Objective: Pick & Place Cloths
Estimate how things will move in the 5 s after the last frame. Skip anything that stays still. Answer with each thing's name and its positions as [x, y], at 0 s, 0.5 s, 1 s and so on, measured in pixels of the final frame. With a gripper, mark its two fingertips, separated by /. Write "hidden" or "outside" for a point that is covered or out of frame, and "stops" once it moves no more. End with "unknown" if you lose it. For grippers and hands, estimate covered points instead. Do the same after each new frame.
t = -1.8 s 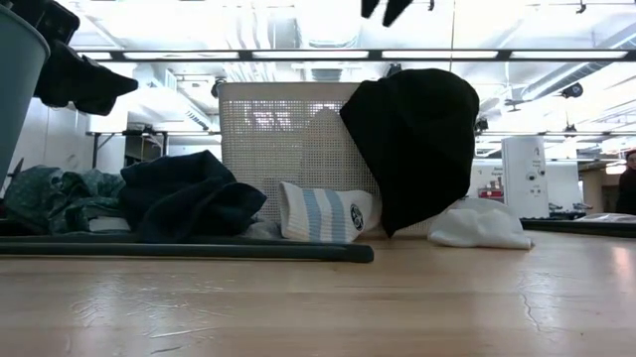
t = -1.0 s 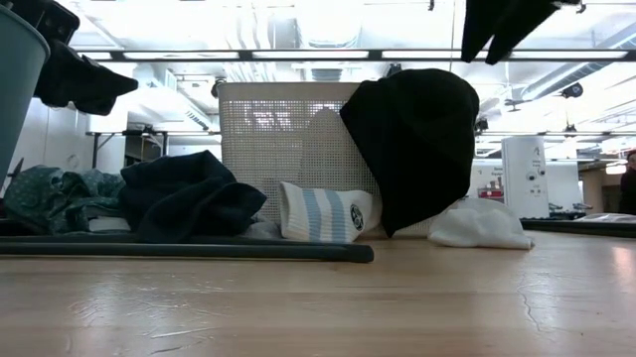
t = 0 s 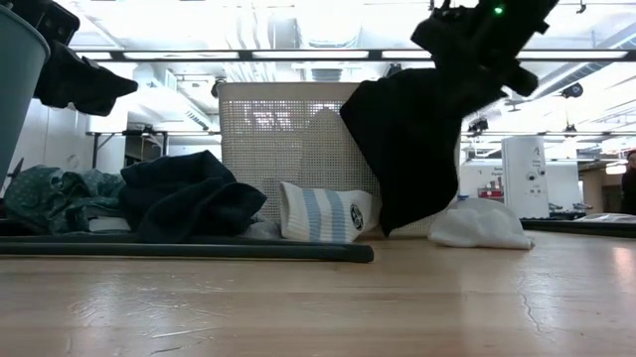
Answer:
black cloth: [407, 142] [380, 87] [365, 83] [362, 138] [355, 157] stops
robot's right gripper: [432, 123]/[444, 127] [389, 14]/[389, 14] [379, 16]/[379, 16] [346, 101]/[347, 101] [331, 70]/[344, 76] [328, 11]/[347, 32] outside/[348, 6] outside outside outside [523, 4]/[523, 4]

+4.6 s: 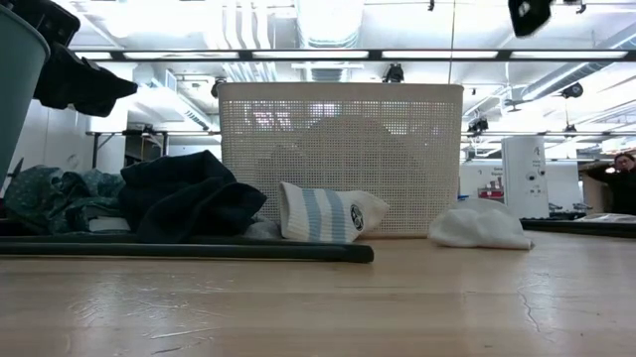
robot's left gripper: [131, 98]/[130, 98] [131, 98]/[130, 98] [131, 98]/[130, 98] [131, 98]/[130, 98] [131, 98]/[130, 97] [131, 98]/[130, 97] [131, 98]/[130, 97] [138, 16]/[137, 14] [167, 52]/[166, 42] [144, 109]/[163, 103] [125, 169]/[149, 169]
robot's right gripper: outside [528, 5]/[528, 5] [528, 43]/[528, 43] [528, 107]/[528, 107] [543, 137]/[543, 137] stops

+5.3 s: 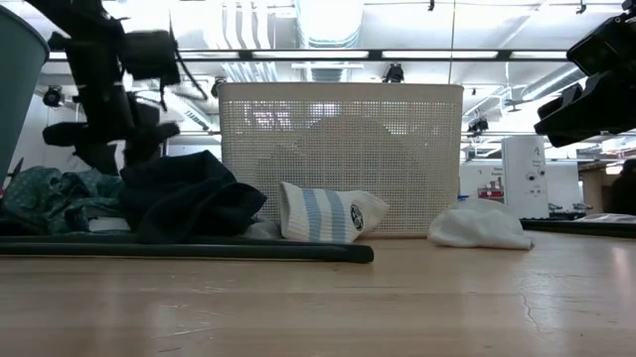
green patterned cloth: [81, 200] [82, 201] [93, 194] [128, 165] [166, 133] [215, 100] [264, 79] [267, 97] [264, 116] [262, 122] [260, 126]
robot's left gripper: [115, 187]/[140, 188] [133, 207]/[143, 208] [160, 171]/[160, 171] [175, 98]/[175, 98] outside outside outside [364, 15]/[365, 15] [363, 63]/[364, 62] [361, 84]/[362, 84] [356, 106]/[358, 106]

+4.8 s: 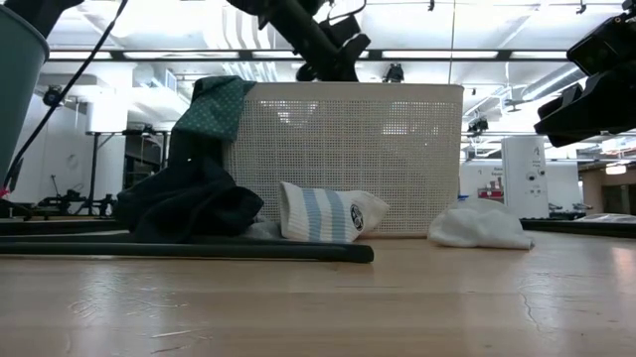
robot's left gripper: [359, 98]/[360, 98] [351, 114]/[357, 113] [346, 104]/[362, 99] [340, 76]/[356, 68] [322, 48]/[337, 38] [288, 56]/[300, 46] [261, 52]/[271, 40] [233, 72]/[241, 60] [220, 79]/[228, 66] [214, 91]/[221, 79] [210, 101]/[217, 91]

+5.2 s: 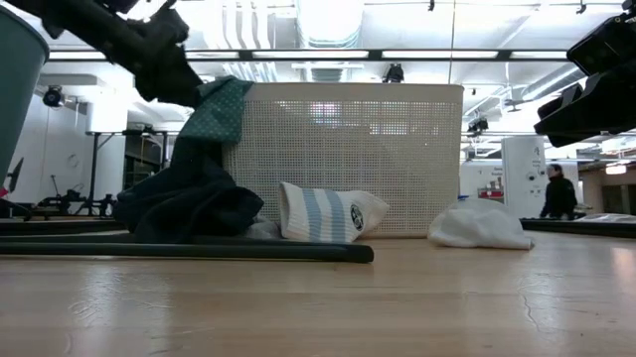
green patterned cloth: [257, 129] [257, 129] [257, 129] [258, 129] [258, 129] [258, 129] [258, 129] [259, 129] [260, 129] [268, 120] [280, 105]
robot's left gripper: [205, 101]/[210, 92] [171, 96]/[179, 94] [178, 137]/[179, 145] [200, 140]/[203, 147] [210, 134]/[211, 135] [224, 62]/[224, 62] [189, 95]/[187, 87] [182, 139]/[183, 143] [203, 135]/[206, 136] [215, 104]/[215, 104] outside

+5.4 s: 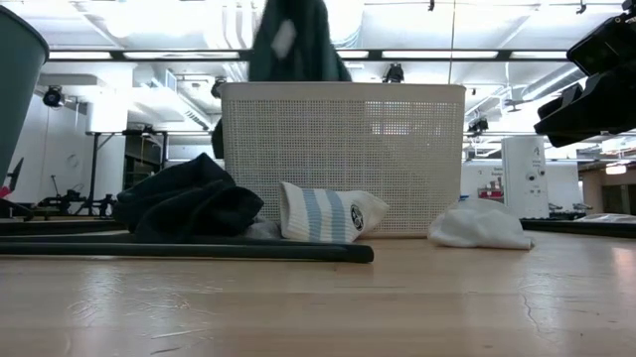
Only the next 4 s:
green patterned cloth: [290, 93] [295, 106] [299, 119] [304, 132] [304, 136] [305, 140] stops
robot's left gripper: outside outside [346, 2]/[347, 2] [333, 102]/[340, 99] [323, 90]/[337, 86] [293, 39]/[305, 30] [260, 34]/[269, 23] [250, 57]/[259, 48] [226, 88]/[233, 85]

